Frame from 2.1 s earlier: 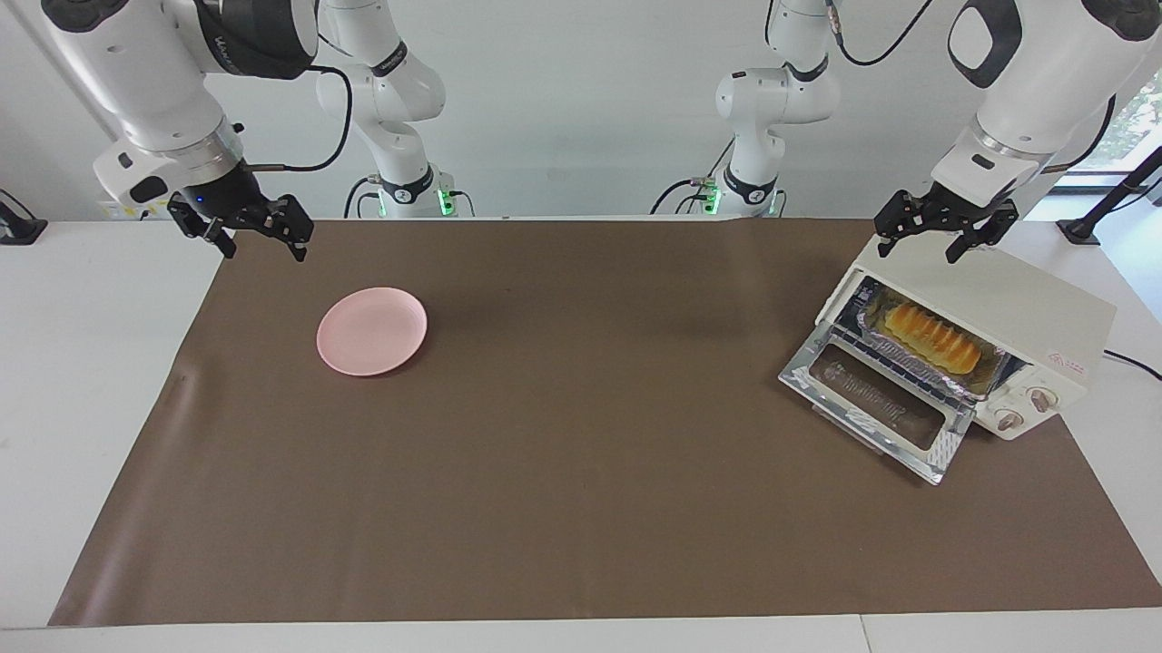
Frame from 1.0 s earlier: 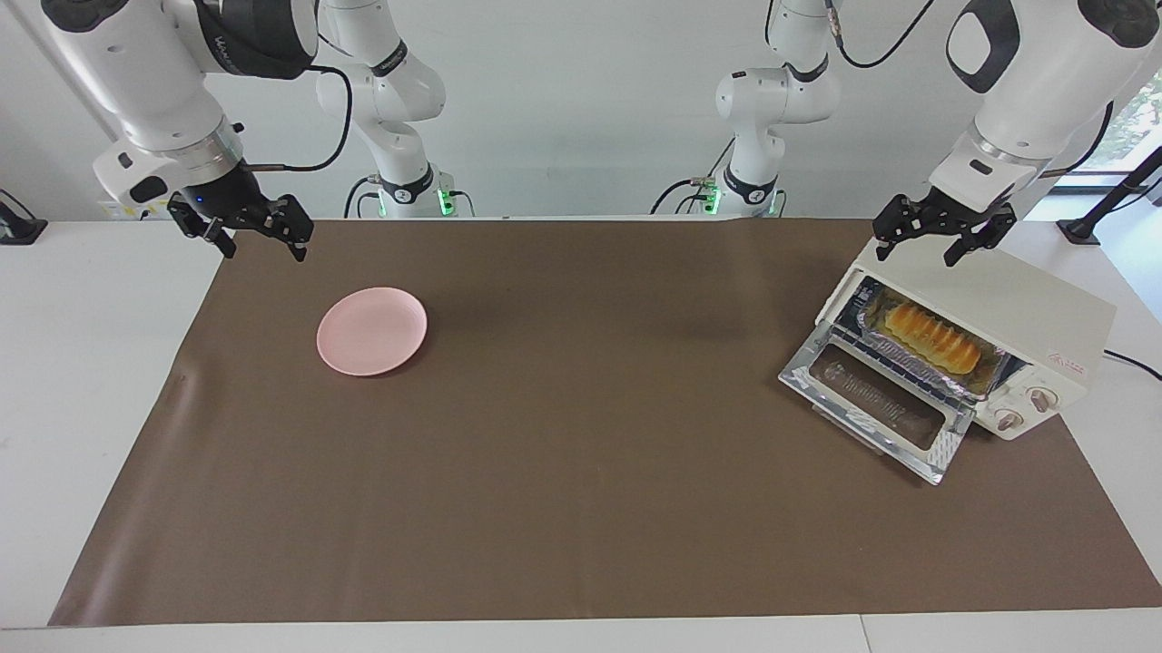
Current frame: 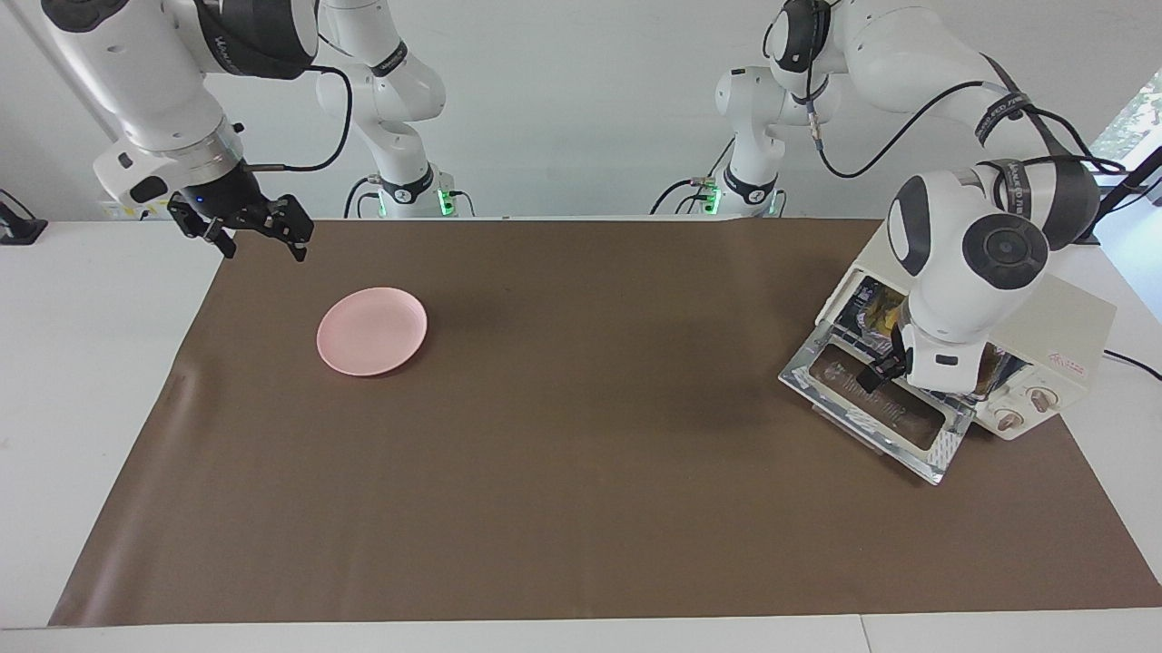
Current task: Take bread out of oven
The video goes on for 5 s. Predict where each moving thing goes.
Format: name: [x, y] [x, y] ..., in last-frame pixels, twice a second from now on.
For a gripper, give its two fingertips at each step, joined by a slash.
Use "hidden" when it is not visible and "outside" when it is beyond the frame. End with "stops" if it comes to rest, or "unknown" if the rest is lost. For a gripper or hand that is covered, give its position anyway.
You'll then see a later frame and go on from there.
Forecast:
aluminium foil tray: [930, 341] [930, 341] [930, 341] [930, 341] [930, 341] [930, 341] [929, 342] [921, 351] [902, 371] [820, 383] [730, 389]
golden ridged bread loaf: [931, 337] [931, 337] [931, 337] [931, 337] [931, 337] [931, 337] [931, 338] [923, 348] [903, 371] [821, 386] [730, 392]
robot's left gripper: [874, 387]/[917, 352] [877, 401]/[911, 360] [883, 401]/[916, 359] [895, 396]/[927, 354] [894, 394]/[925, 353] [888, 395]/[920, 355] [884, 389]/[909, 358] [900, 372]/[902, 371] [873, 387]/[873, 387] [770, 400]/[771, 399] [696, 402]/[697, 401]

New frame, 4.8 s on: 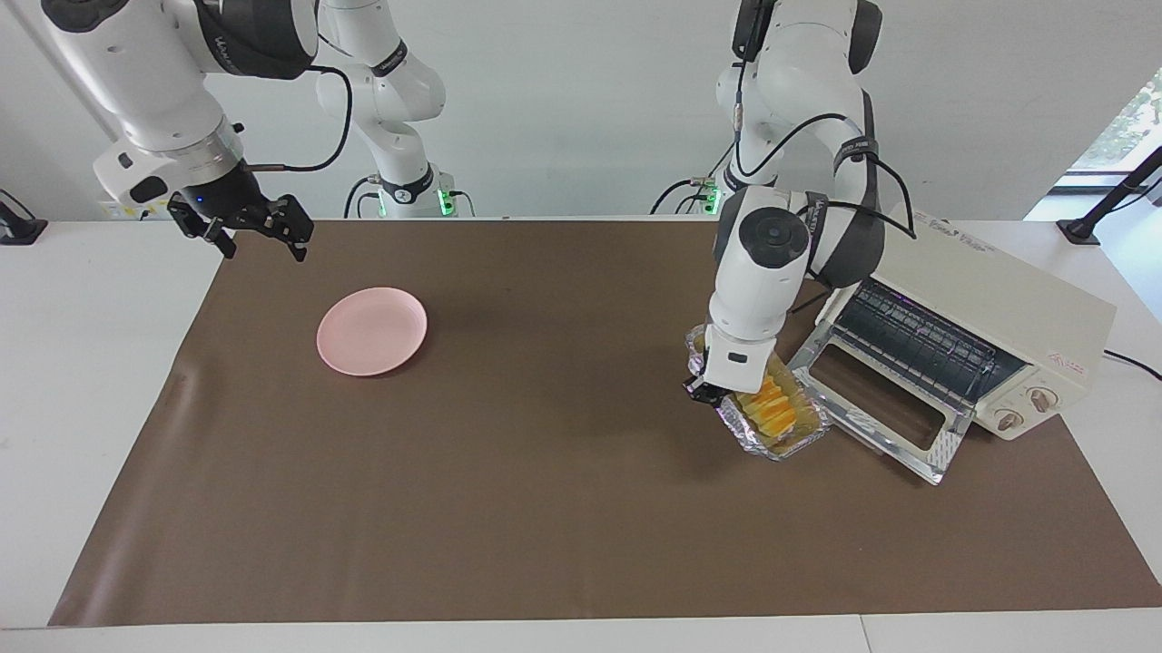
aluminium foil tray: [755, 392] [702, 385] [638, 368] [600, 360] [584, 361] [575, 359] stops
golden ridged bread loaf: [757, 395] [700, 389] [642, 374] [605, 367] [589, 368] [581, 367] stops
robot's left gripper: [724, 401]/[724, 400] [660, 390]/[661, 390] [588, 367]/[589, 367] [563, 360]/[564, 360] [548, 360]/[549, 360] [536, 360]/[537, 360] [527, 365]/[553, 364] [551, 382]/[605, 375] [737, 331]/[802, 330] [860, 296]/[926, 291] [877, 263]/[942, 258]
robot's right gripper: [233, 252]/[299, 255] [233, 252]/[299, 255] [238, 253]/[304, 255] [255, 255]/[318, 253] [250, 261]/[314, 259] [252, 263]/[315, 261] [256, 265]/[319, 263] [265, 279]/[328, 277] [380, 321]/[439, 319] [465, 335]/[519, 334] [495, 338]/[547, 337]

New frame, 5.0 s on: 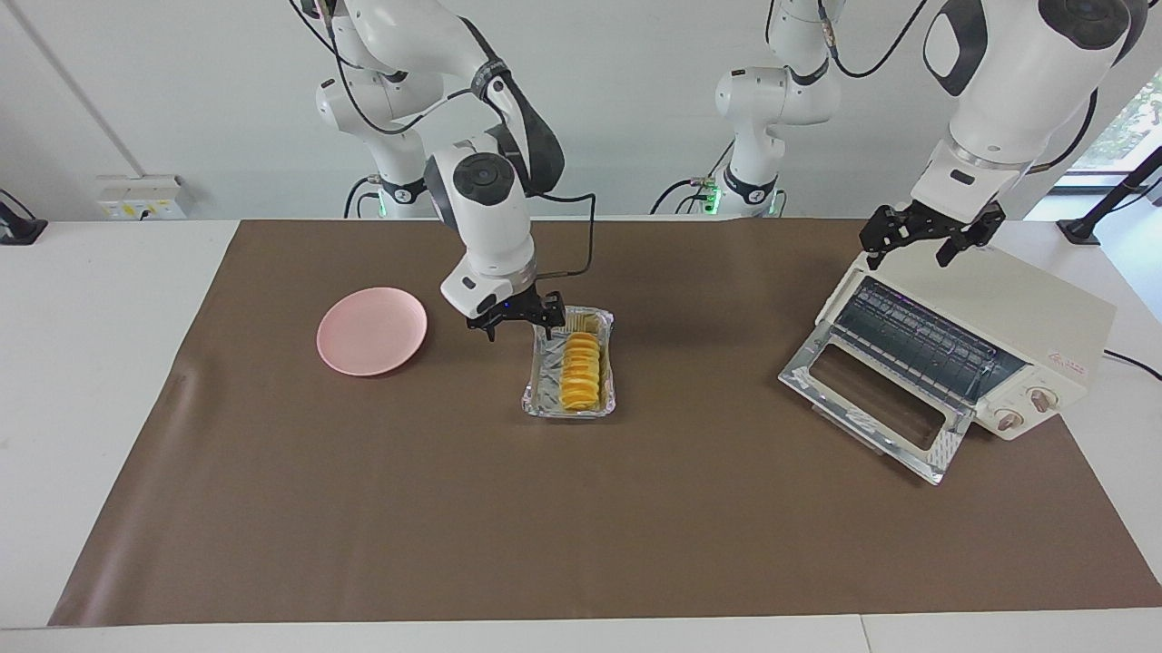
aluminium foil tray: [570, 363] [570, 363] [570, 363] [568, 364] [548, 373] [450, 400] [359, 430] [339, 441] [347, 437] stops
golden ridged bread loaf: [579, 368] [579, 368] [579, 368] [577, 369] [556, 382] [466, 411] [378, 440] [358, 449] stops
robot's right gripper: [493, 337]/[545, 336] [499, 349]/[548, 349] [510, 346]/[556, 347] [522, 349]/[542, 350] [514, 354]/[515, 354] [418, 380]/[419, 380] [297, 419]/[298, 419] [303, 426]/[304, 426] [312, 420]/[316, 420] [330, 423]/[376, 415] [335, 424]/[386, 419]

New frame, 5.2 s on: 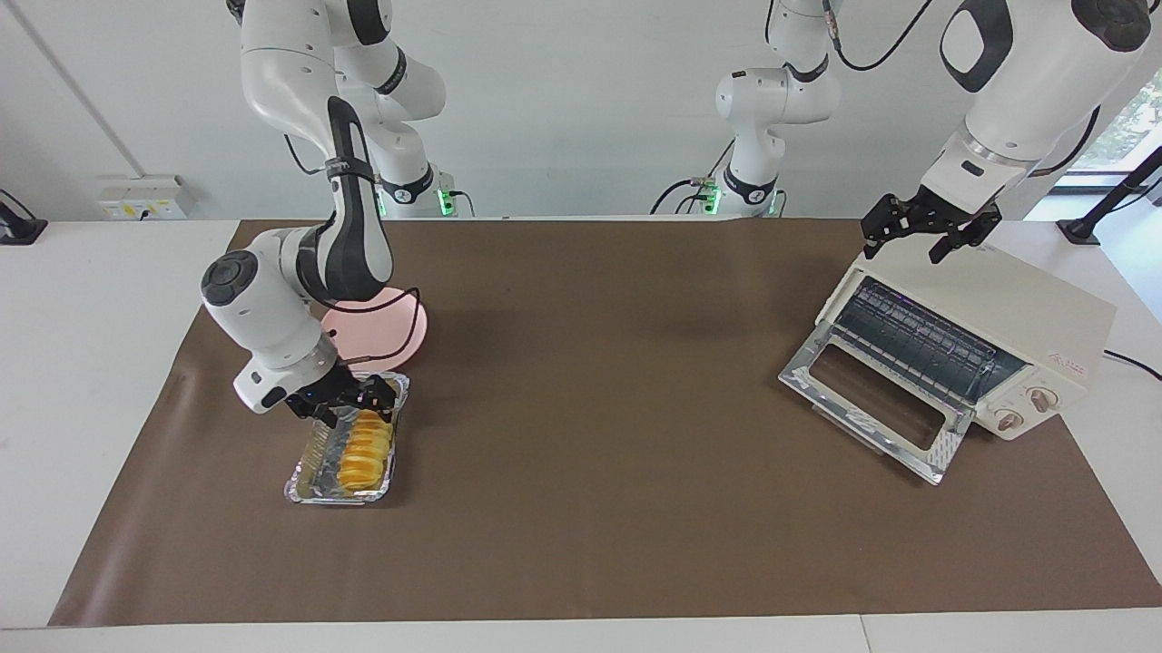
golden ridged bread loaf: [365, 446] [365, 446] [365, 444] [365, 435] [369, 380] [375, 315] [373, 318] [373, 327] stops
robot's right gripper: [335, 423]/[386, 418] [340, 421]/[387, 417] [360, 421]/[370, 421] [362, 398]/[365, 398] [365, 315]/[369, 315] [378, 284]/[381, 284] [375, 297]/[378, 297] [375, 310]/[378, 310] [362, 311]/[384, 311] [286, 304]/[341, 303] [241, 250]/[306, 248]

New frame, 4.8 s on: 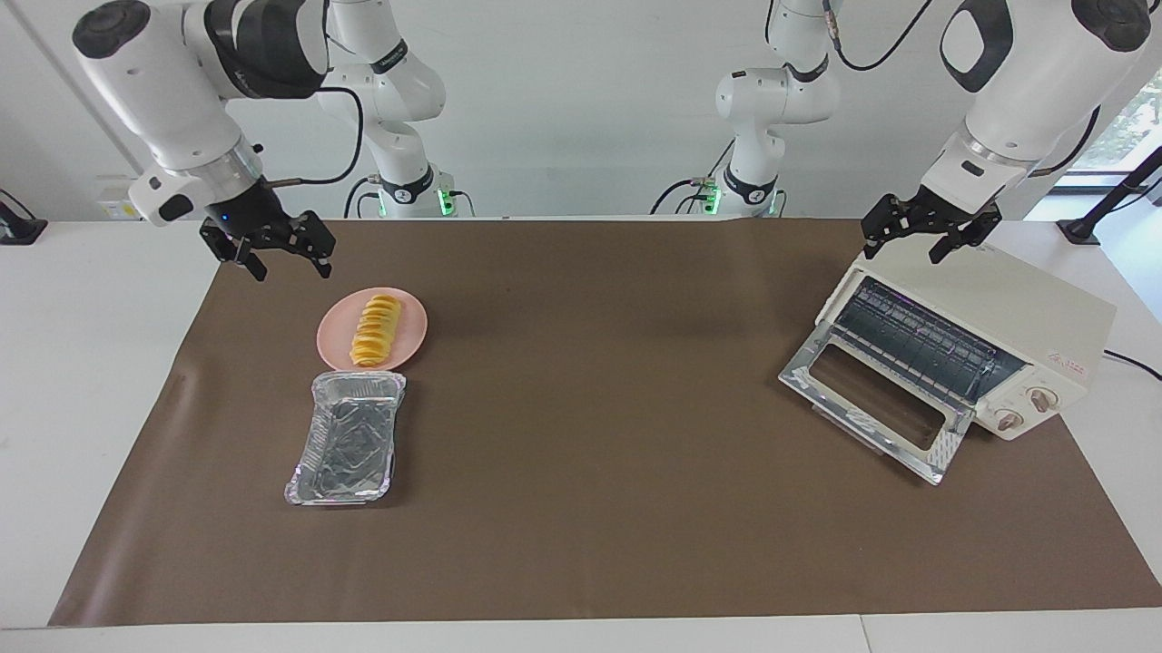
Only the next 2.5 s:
robot's right gripper: [263, 274]/[323, 271] [244, 257]/[308, 255] [247, 258]/[311, 256] [247, 259]/[311, 257] [245, 248]/[308, 247] [222, 250]/[287, 252]

